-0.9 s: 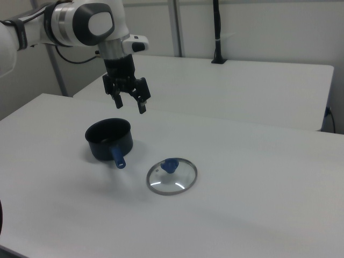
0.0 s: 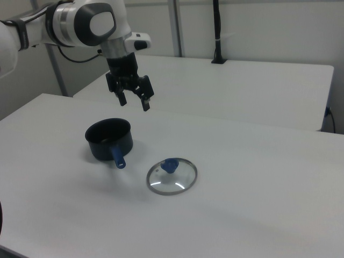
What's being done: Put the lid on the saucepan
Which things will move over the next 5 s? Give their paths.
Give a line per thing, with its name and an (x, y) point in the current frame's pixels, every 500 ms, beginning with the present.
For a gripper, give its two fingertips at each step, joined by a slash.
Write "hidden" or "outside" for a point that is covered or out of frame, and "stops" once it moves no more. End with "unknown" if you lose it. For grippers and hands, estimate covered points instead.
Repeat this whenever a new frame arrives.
glass lid with blue knob: (172, 175) (172, 175) (172, 175) (172, 171) (173, 162) (174, 153) (155, 139) (110, 120) (103, 123) (101, 125) (104, 126)
gripper: (146, 109)/(125, 105) (154, 114)/(134, 109) (177, 136)/(154, 132) (183, 161)/(159, 158) (181, 169)/(163, 167) (180, 164)/(165, 163) (171, 133)/(157, 130) (113, 115)/(100, 114) (101, 119)/(88, 118) (104, 121)/(91, 120) (106, 122)/(94, 120)

